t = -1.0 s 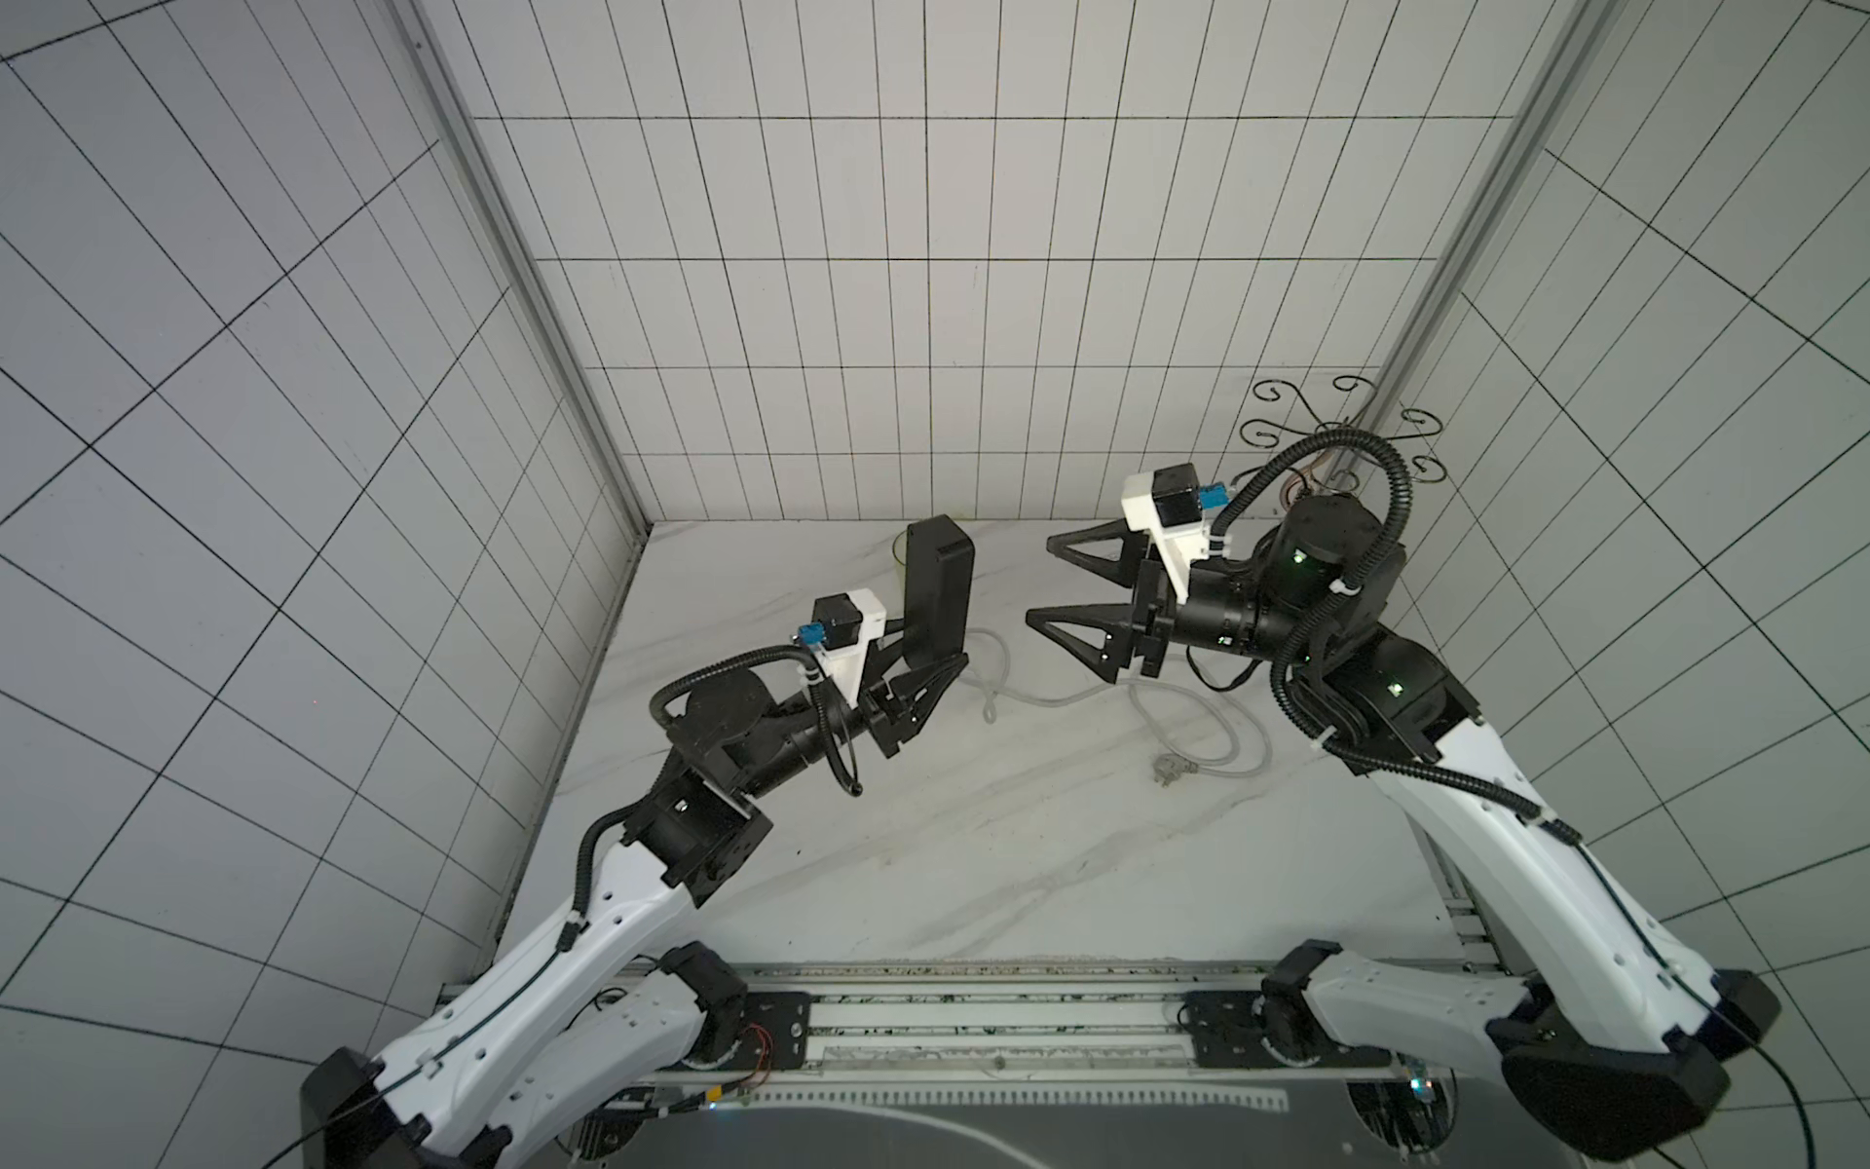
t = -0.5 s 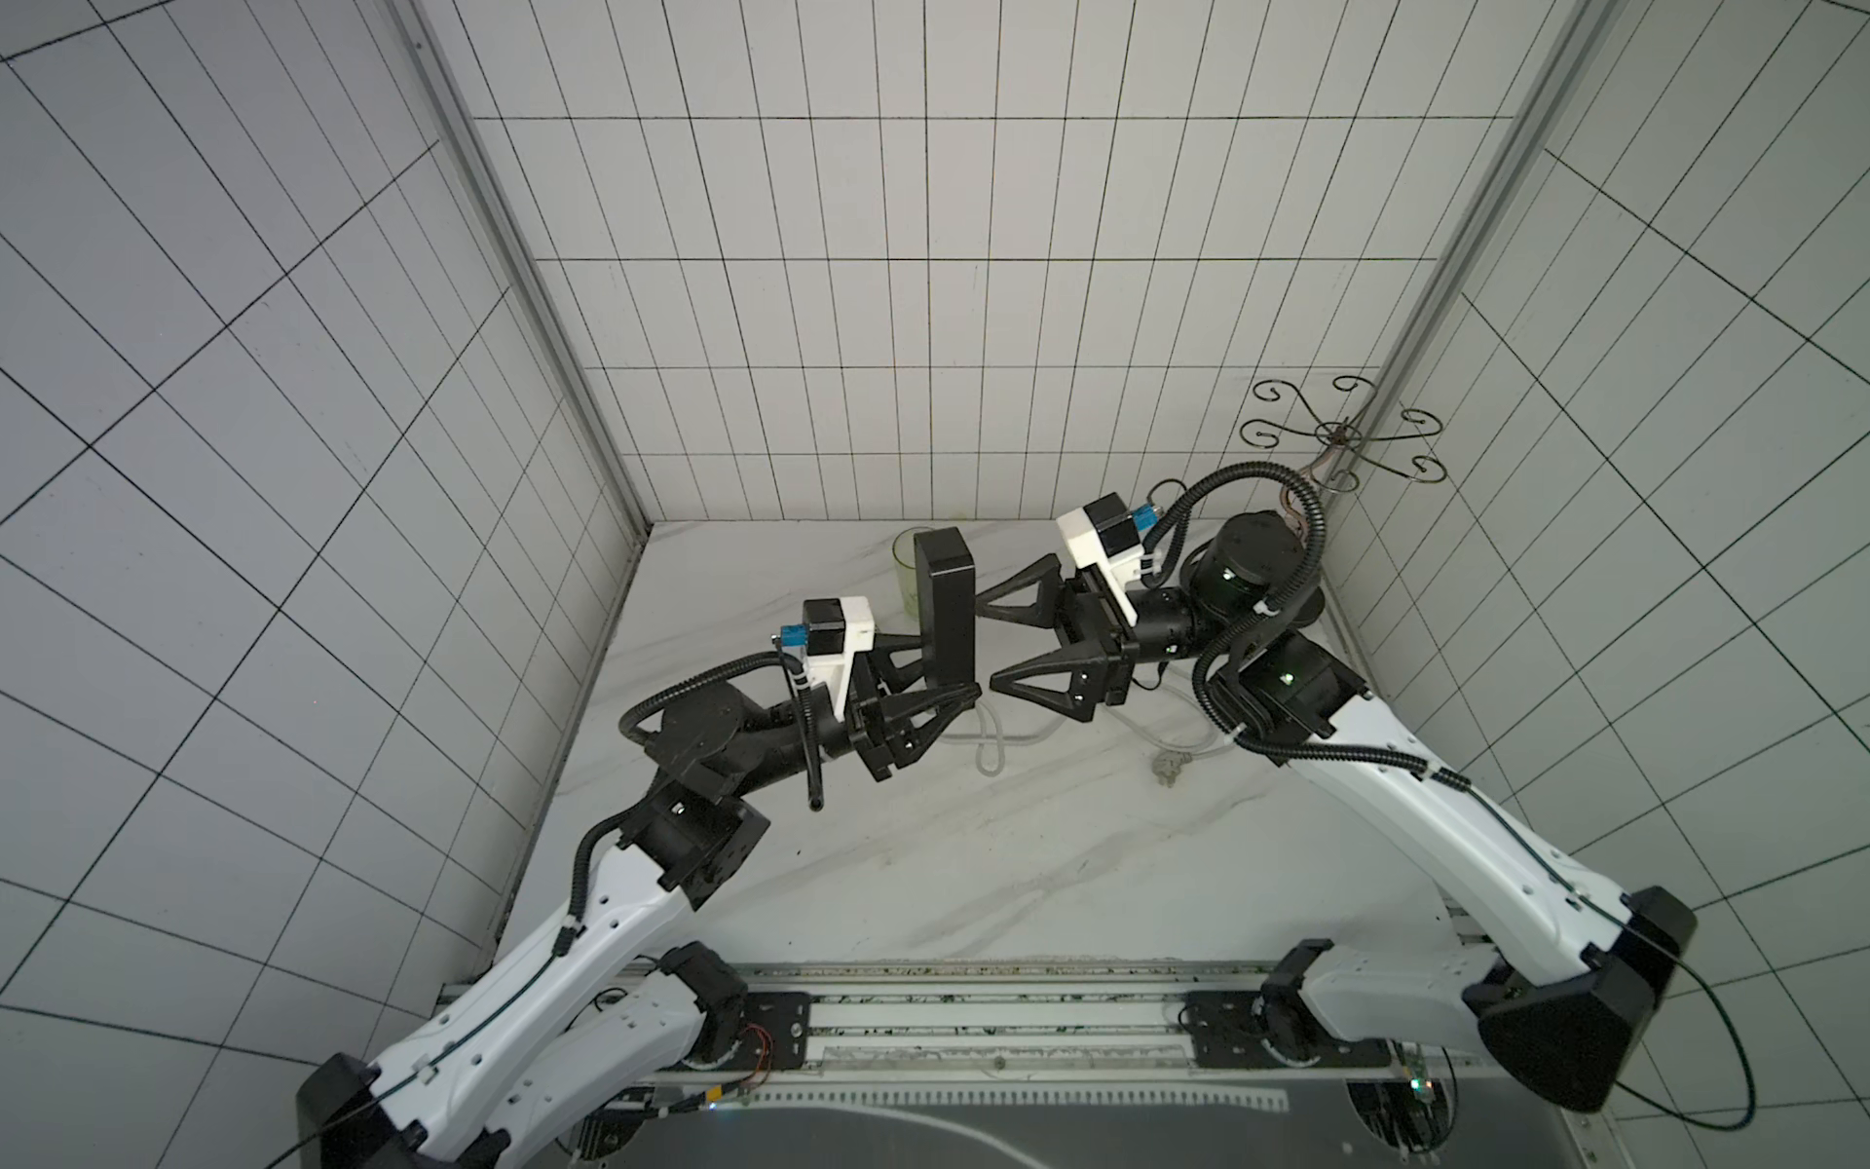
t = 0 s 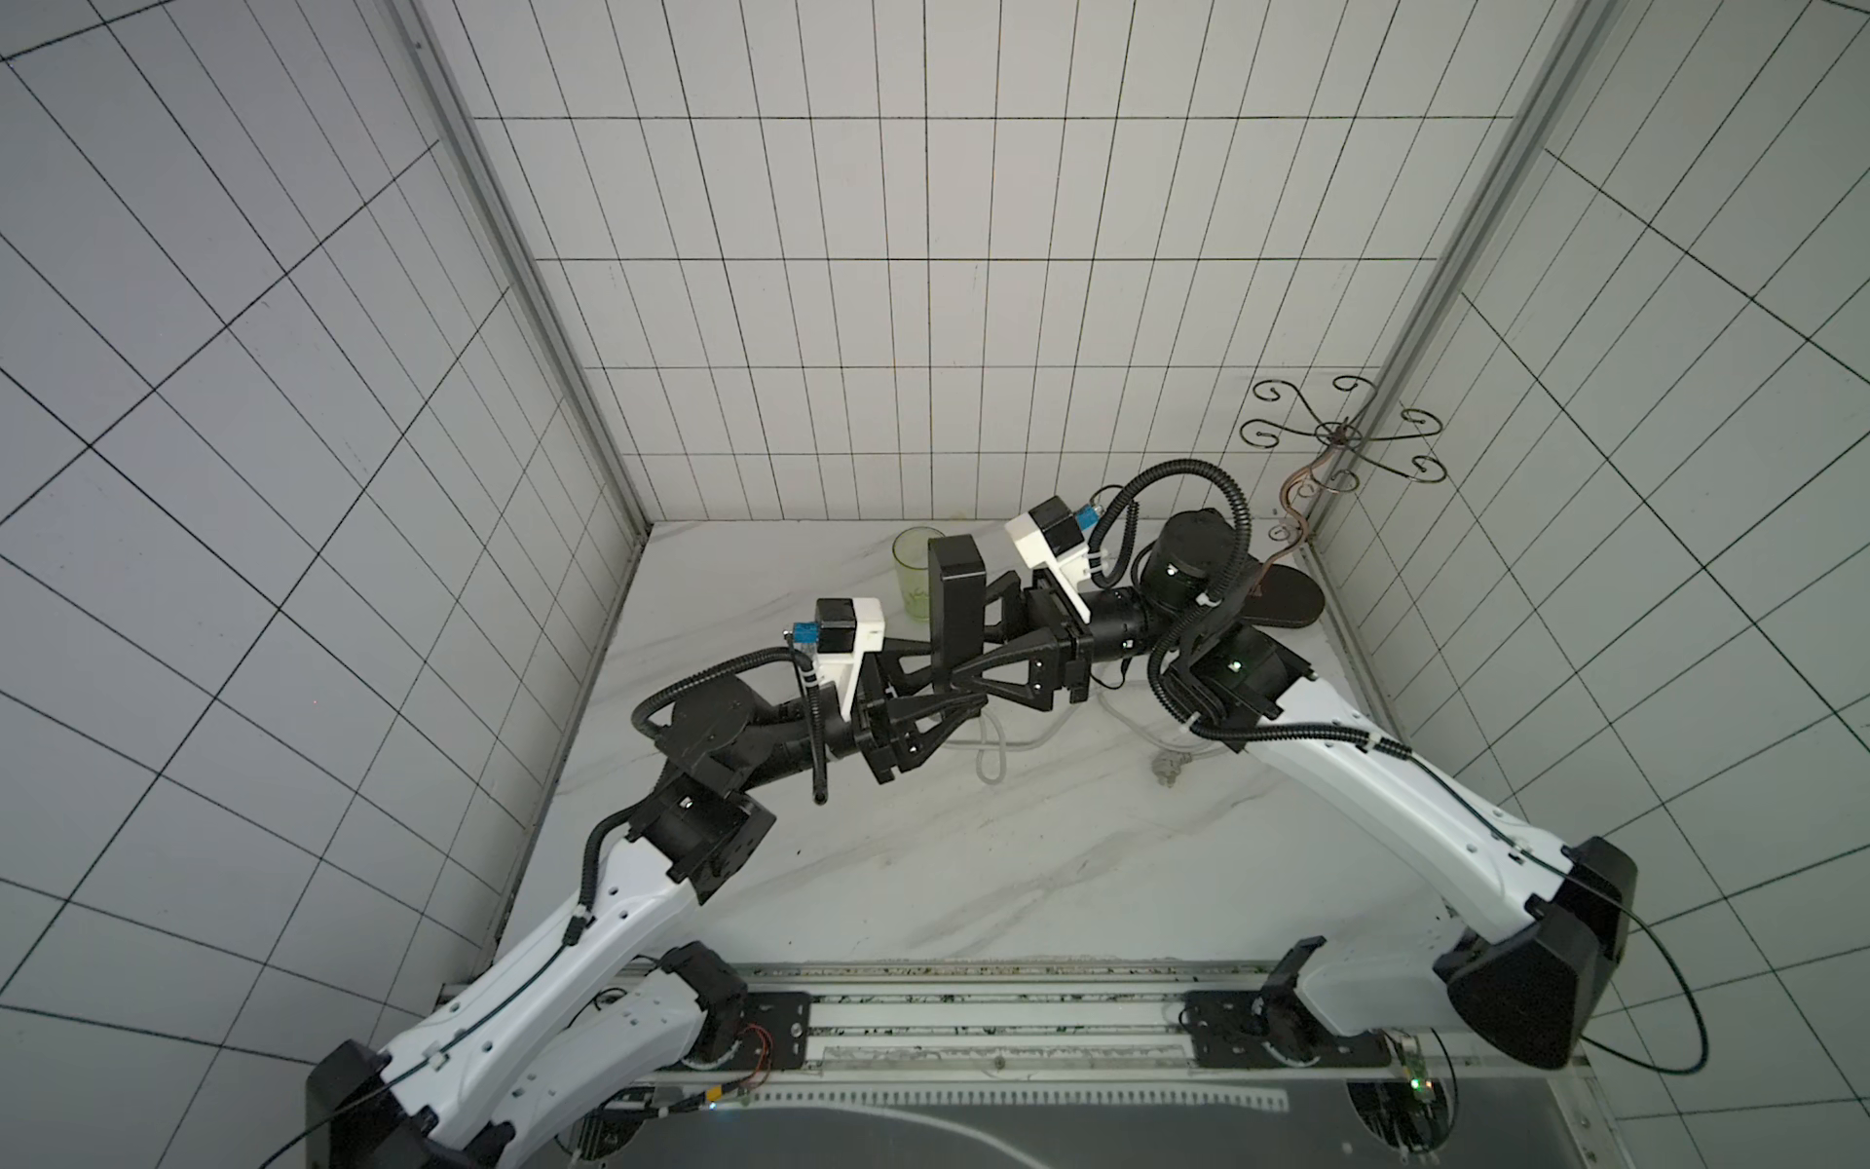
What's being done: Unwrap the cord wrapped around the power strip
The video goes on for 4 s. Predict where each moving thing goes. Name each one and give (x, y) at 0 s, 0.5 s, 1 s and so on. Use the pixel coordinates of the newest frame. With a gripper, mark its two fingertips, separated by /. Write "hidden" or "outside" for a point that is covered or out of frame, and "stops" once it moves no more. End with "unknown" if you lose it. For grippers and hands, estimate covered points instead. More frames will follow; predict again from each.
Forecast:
black power strip: (955, 620) (958, 617) (901, 718) (834, 820) stops
robot's left gripper: (967, 651)/(982, 691) (926, 620)/(972, 696) (628, 592)/(726, 559) (529, 646)/(617, 577) (565, 656)/(652, 594) (581, 653)/(666, 592) (639, 684)/(717, 648) (676, 694)/(749, 676) (711, 672)/(784, 667)
robot's right gripper: (960, 670)/(943, 622) (958, 648)/(949, 613) (902, 721)/(912, 690) (822, 825)/(835, 795) (806, 820)/(820, 787) (785, 797)/(811, 748) (1121, 625)/(1179, 613) (1215, 672)/(1272, 678) (1207, 662)/(1277, 665)

